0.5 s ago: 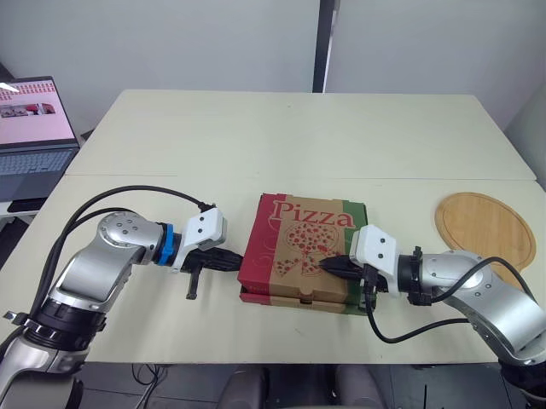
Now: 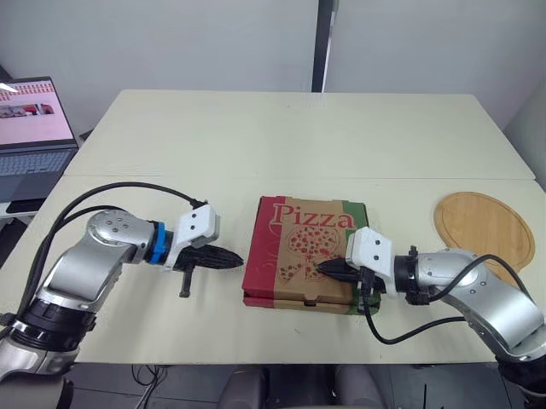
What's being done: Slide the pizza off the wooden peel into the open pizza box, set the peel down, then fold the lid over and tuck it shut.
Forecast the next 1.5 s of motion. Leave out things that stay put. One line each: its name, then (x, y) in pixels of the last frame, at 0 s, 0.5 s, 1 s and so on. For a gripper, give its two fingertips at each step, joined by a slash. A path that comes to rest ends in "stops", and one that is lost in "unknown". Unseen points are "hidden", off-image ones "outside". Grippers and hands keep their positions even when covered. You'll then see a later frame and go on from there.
left gripper: (243, 263)/(243, 260) (270, 256)/(270, 253) (264, 242)/(263, 239) (247, 260)/(246, 256)
right gripper: (316, 269)/(317, 266) (321, 276)/(322, 273) (328, 260)/(330, 256) (379, 249)/(381, 245)

